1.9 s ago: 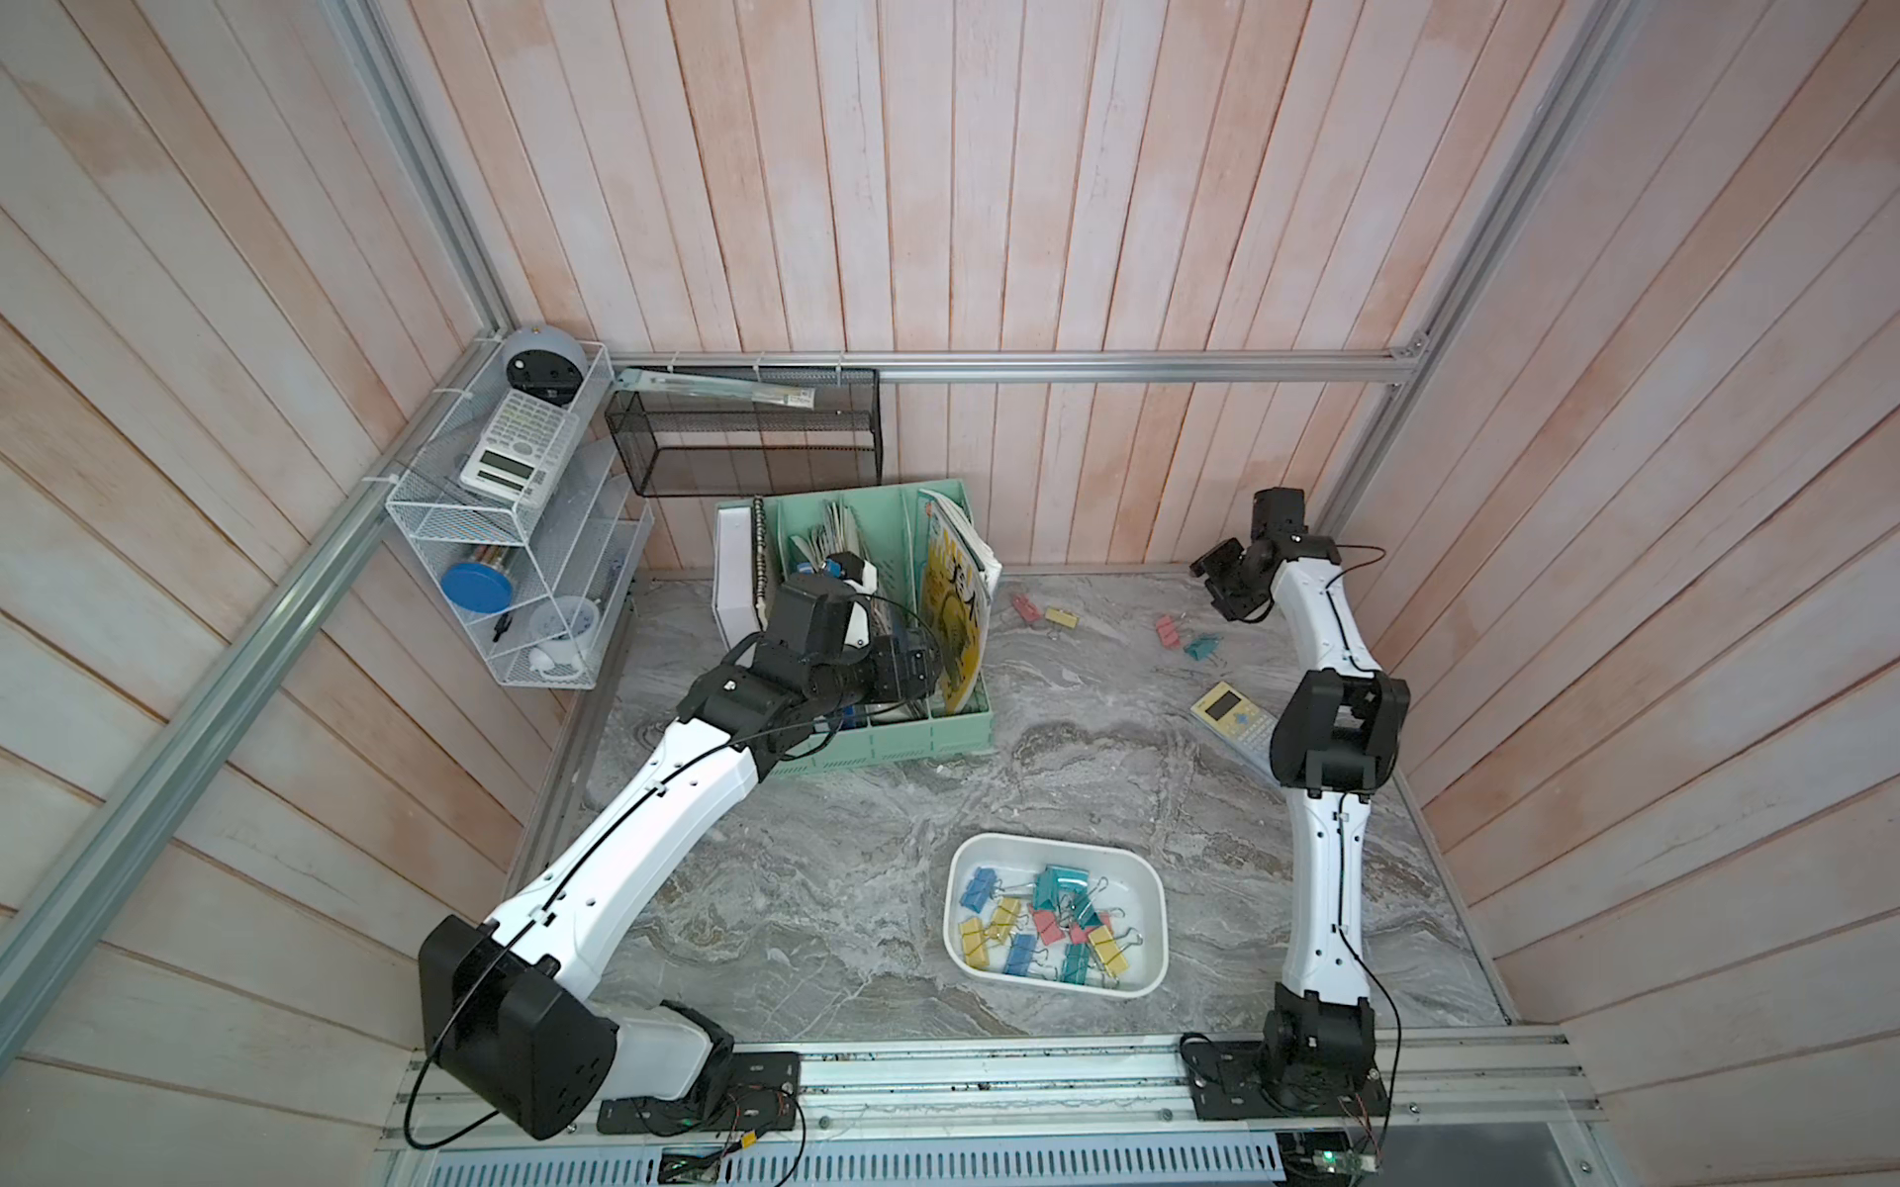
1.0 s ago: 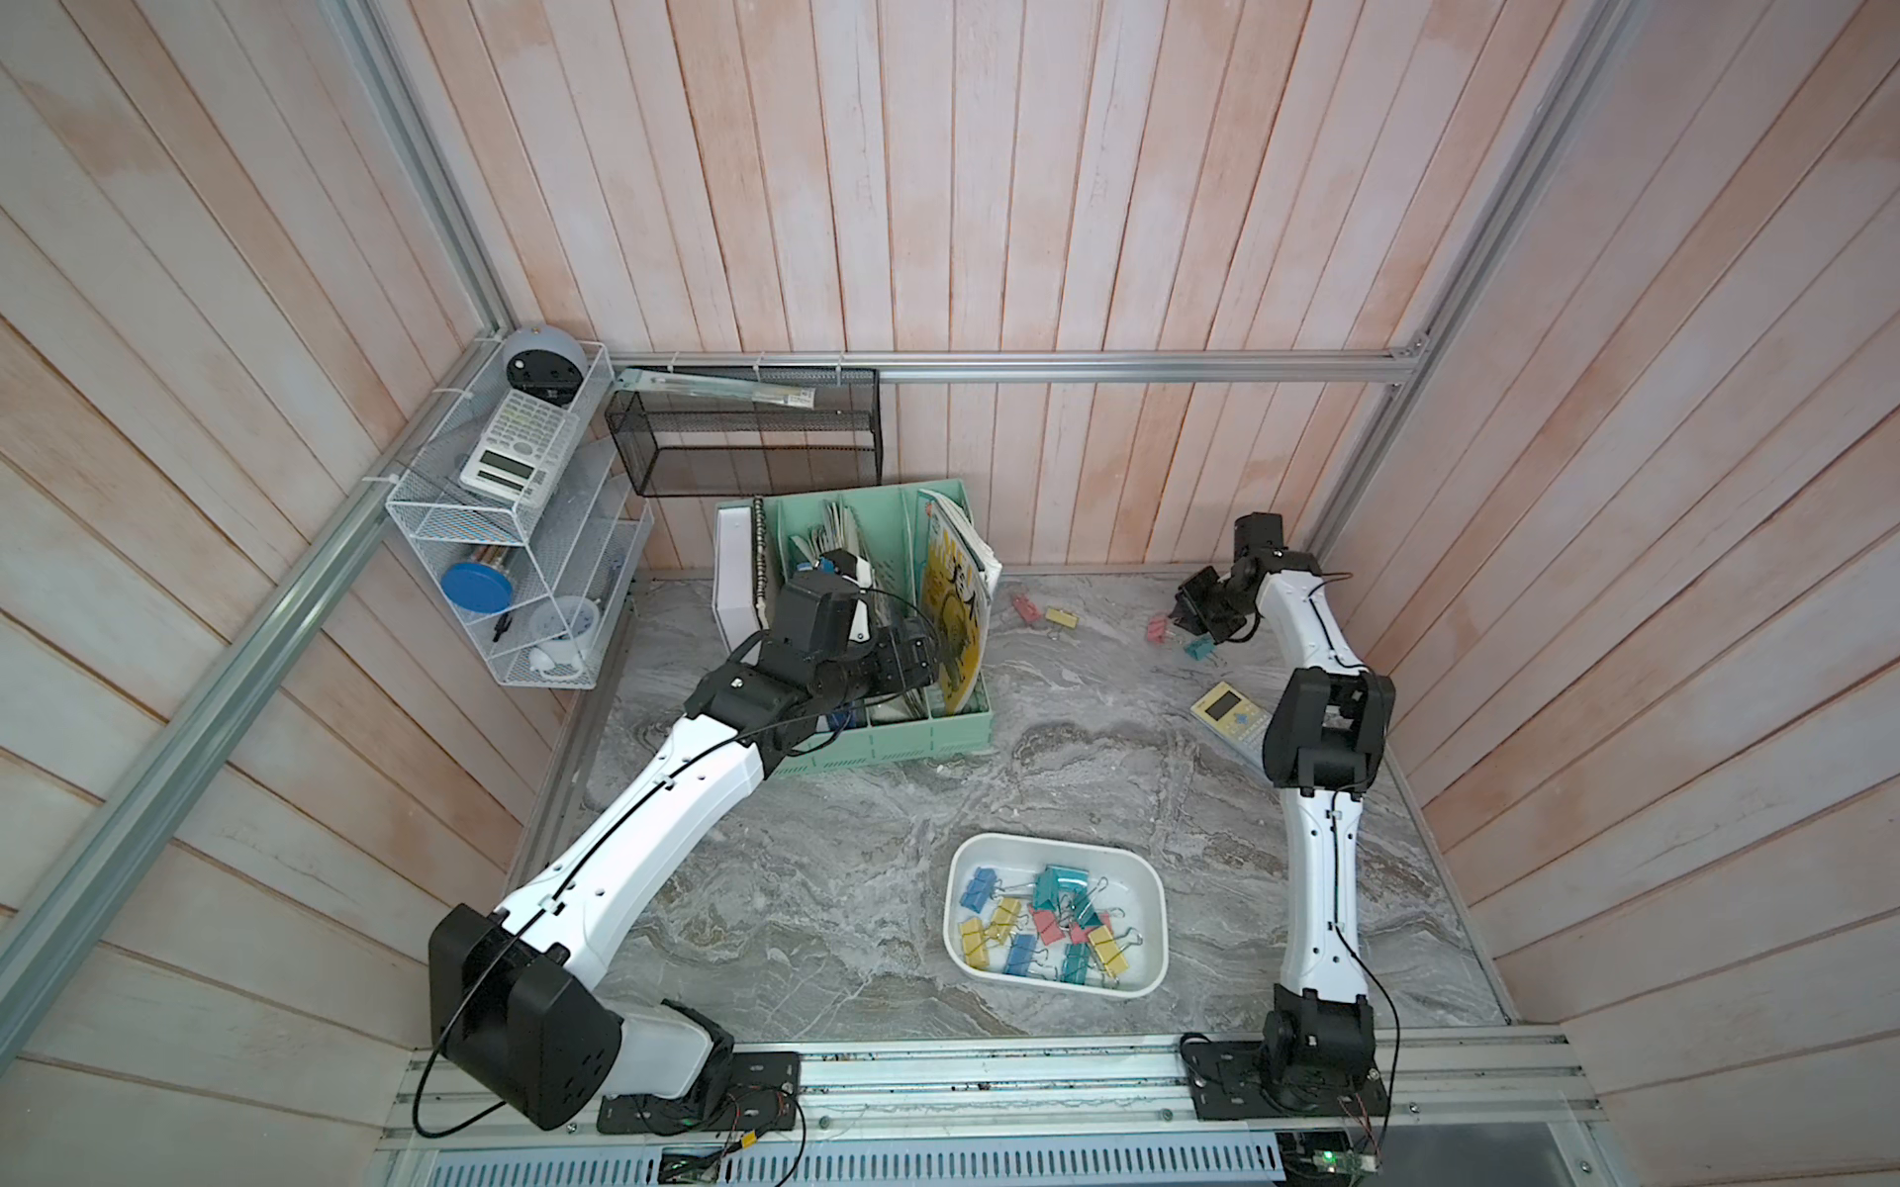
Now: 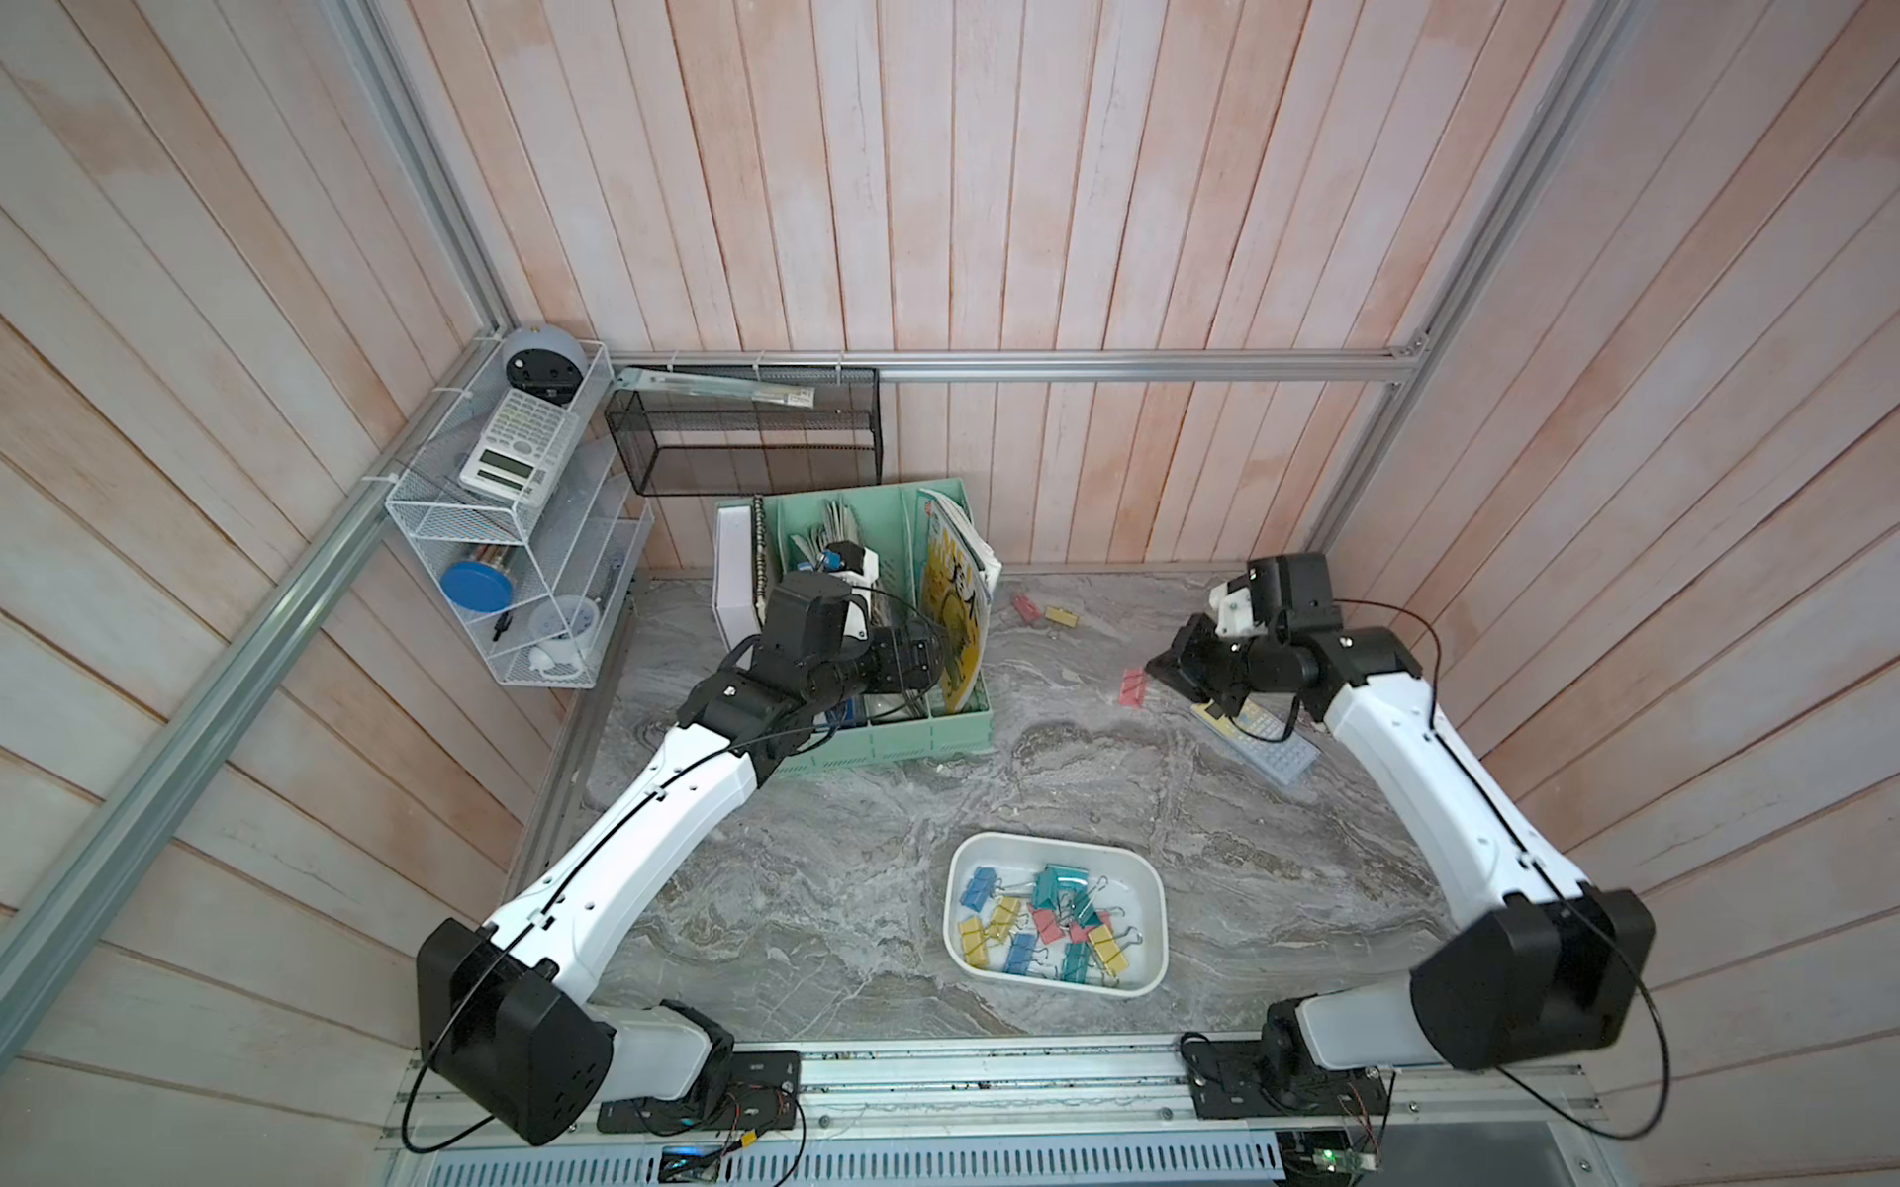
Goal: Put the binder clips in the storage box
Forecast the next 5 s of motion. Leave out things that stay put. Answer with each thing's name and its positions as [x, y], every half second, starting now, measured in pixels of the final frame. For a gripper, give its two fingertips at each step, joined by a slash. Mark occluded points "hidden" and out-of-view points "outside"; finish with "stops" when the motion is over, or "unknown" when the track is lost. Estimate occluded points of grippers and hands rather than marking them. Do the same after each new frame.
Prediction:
pink binder clip: [1134, 685] [1072, 911] [1051, 929] stops
teal binder clip: hidden [1202, 644] [1202, 644] [1202, 644] [1200, 644] [1184, 653] [1138, 743] [1079, 911] stops
yellow binder clip: [1060, 617] [1060, 617] [1060, 617] [1060, 617] [1060, 617] [1060, 617] [1060, 617] [1060, 617] [1060, 617] [1062, 600] [1066, 558]
robot's left gripper: [875, 642]/[947, 638] [885, 657]/[955, 662] [884, 659]/[953, 667] [880, 641]/[952, 649] [877, 626]/[950, 635] [882, 623]/[954, 632] [892, 615]/[960, 618] [909, 661]/[975, 670] [911, 665]/[981, 686] [873, 651]/[949, 675] [867, 635]/[946, 659]
robot's right gripper: [1147, 668]/[1150, 670] [1074, 886]/[1089, 891] [1204, 630]/[1225, 654] [1212, 611]/[1236, 637] [1206, 623]/[1216, 636] [1204, 636]/[1205, 638] [1154, 725]/[1156, 727] [1081, 867]/[1117, 888] [1119, 623]/[1136, 656] [1057, 576]/[1059, 610] [1059, 595]/[1059, 597]

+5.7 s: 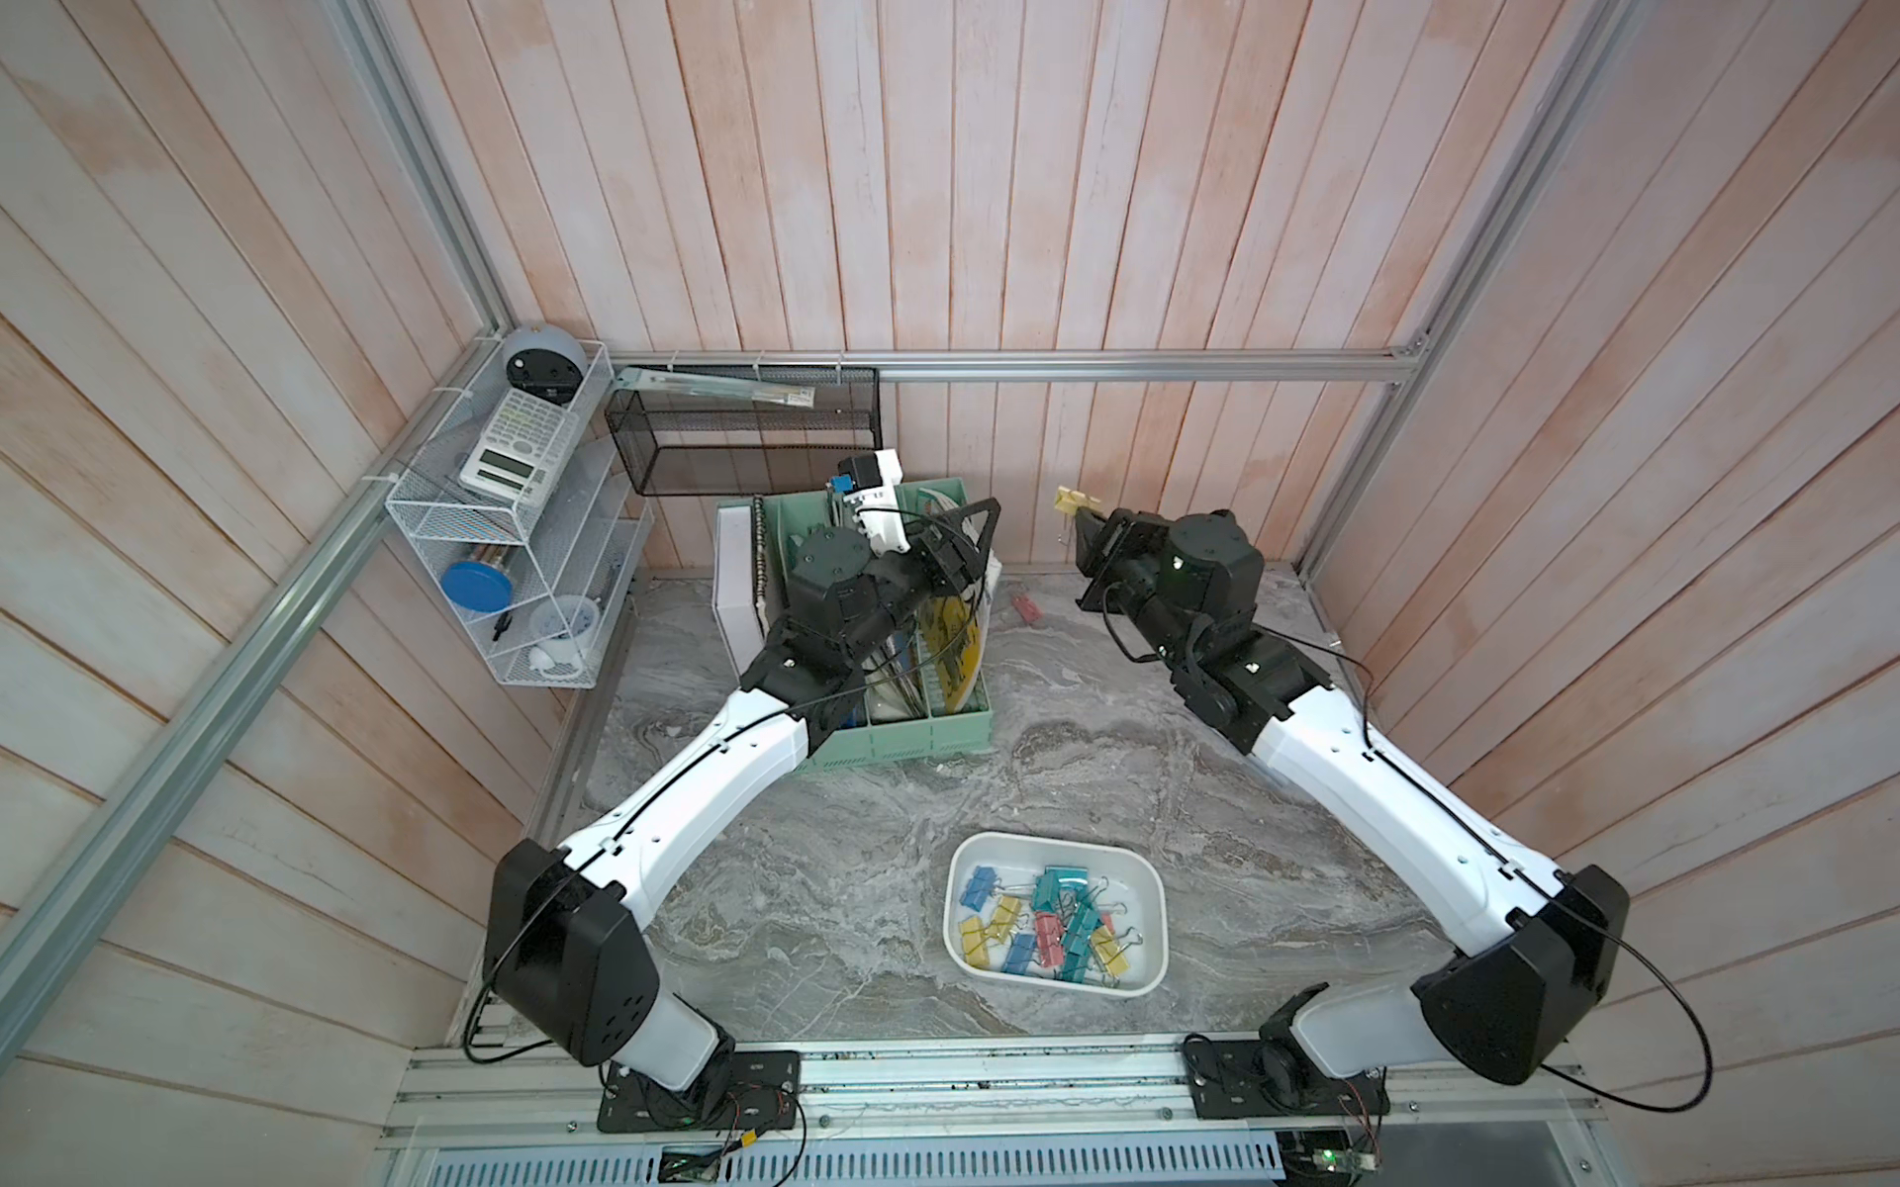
yellow binder clip: [1072, 499] [1065, 506] [1074, 500] [1066, 564] [1052, 831] [1002, 919] stops
robot's left gripper: [961, 514]/[997, 506] [1020, 526]/[1042, 522] [1074, 532]/[1082, 531] [1073, 550]/[1074, 550] [1038, 845]/[1039, 846] [985, 869]/[1008, 910] [825, 685]/[899, 692] [815, 686]/[885, 671] [809, 682]/[880, 668] [825, 654]/[892, 635] [903, 540]/[946, 516]
robot's right gripper: [1081, 511]/[1079, 513] [1089, 520]/[1088, 522] [1079, 516]/[1078, 518] [1105, 507]/[1078, 551] [1203, 502]/[1206, 553] [1139, 575]/[1157, 616] [1044, 582]/[1070, 612] [1006, 589]/[1012, 628] [1007, 585]/[1006, 593] [1035, 597]/[1034, 599] [1079, 485]/[1078, 487]

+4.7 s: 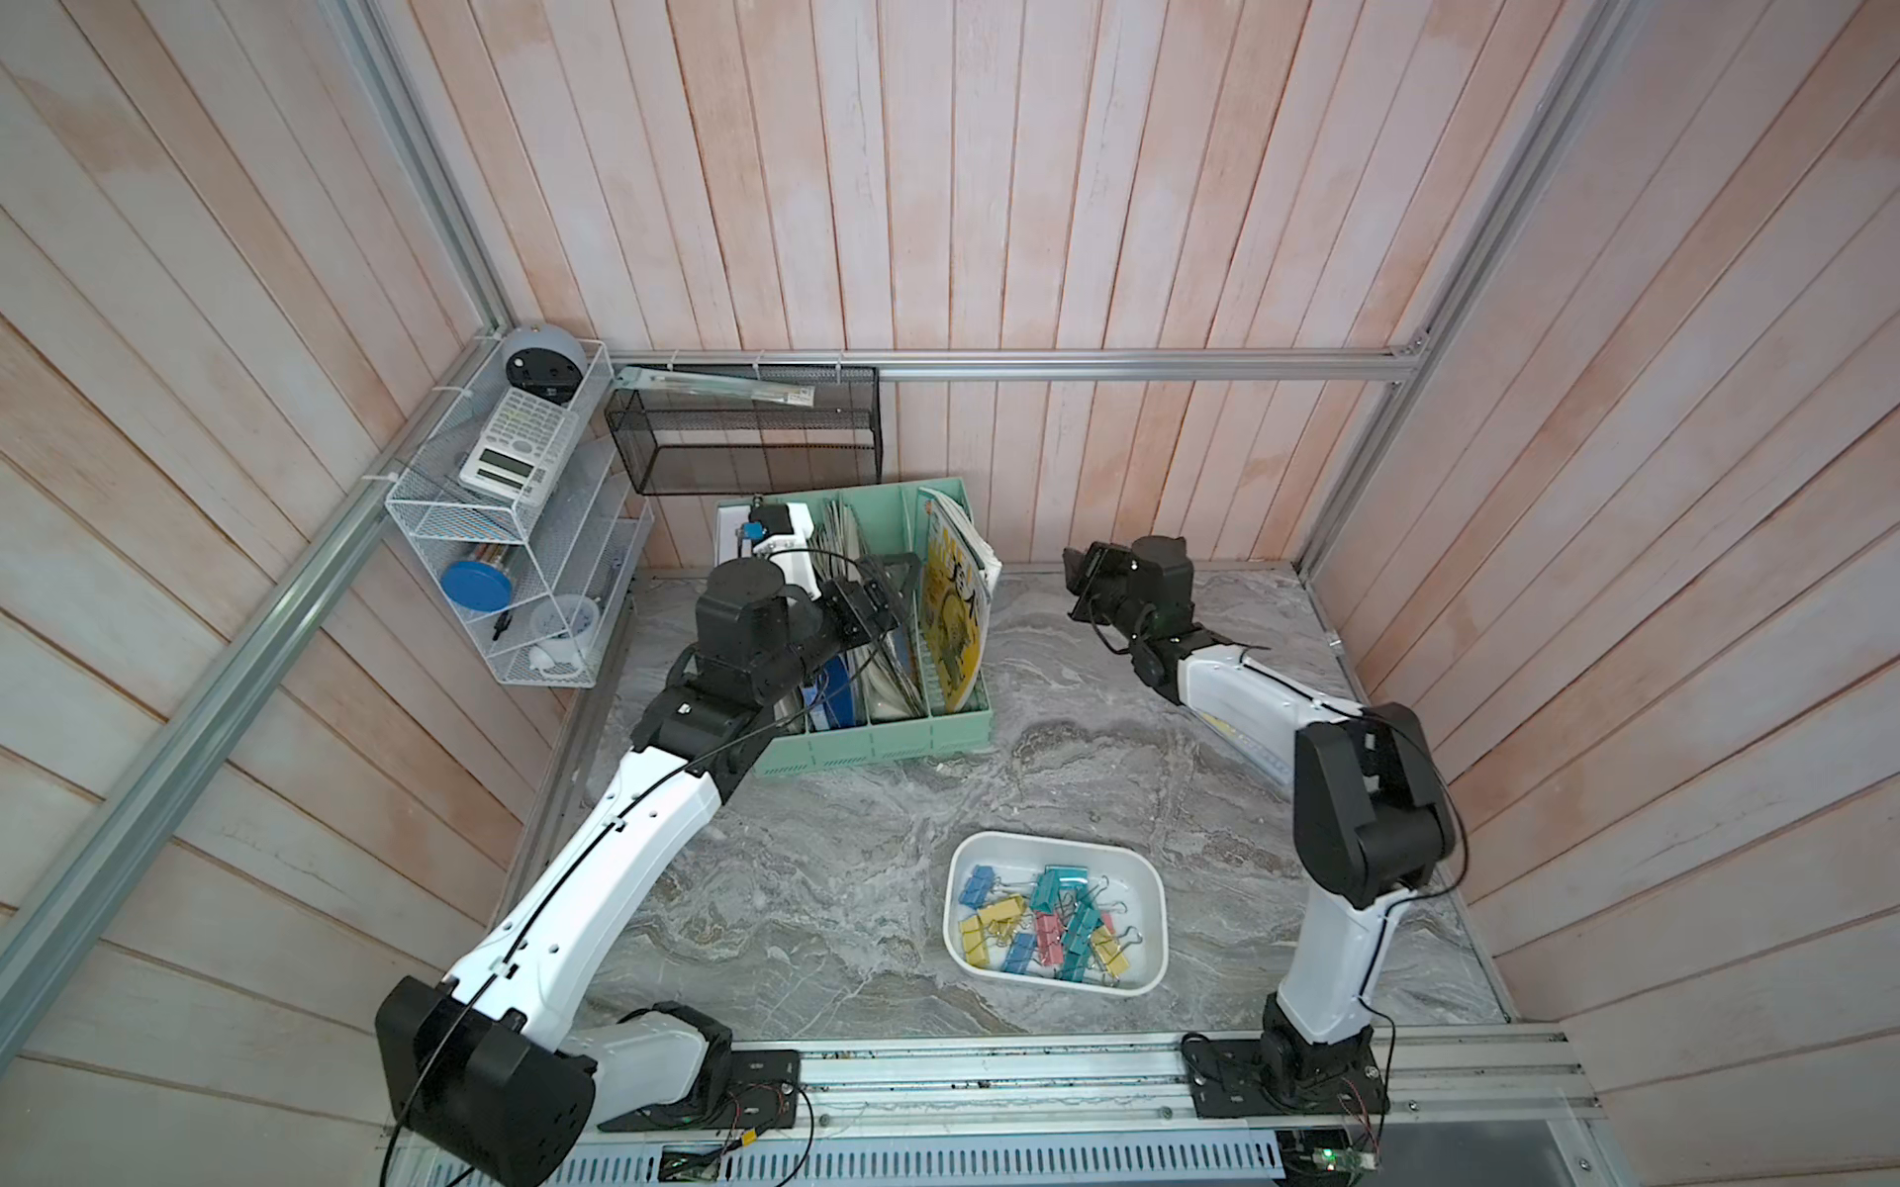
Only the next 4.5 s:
pink binder clip: hidden [1054, 490] [1032, 478] [1027, 475] [1015, 598] [1015, 855] hidden [1001, 881] stops
robot's left gripper: [860, 588]/[917, 562] [952, 519]/[981, 502] [975, 516]/[991, 497] [995, 514]/[997, 511] [982, 593]/[983, 593] [991, 850]/[992, 851] [986, 829]/[1021, 869] [703, 735]/[791, 729] [679, 746]/[755, 731] [677, 722]/[749, 706]
robot's right gripper: [1065, 552]/[1064, 554] [1037, 486]/[1036, 488] [995, 478]/[994, 480] [985, 477]/[984, 479] [1099, 464]/[1073, 521] [1216, 551]/[1216, 599] [1236, 625]/[1253, 673] [1223, 732]/[1290, 750] [1206, 730]/[1279, 740] [1200, 719]/[1273, 727]

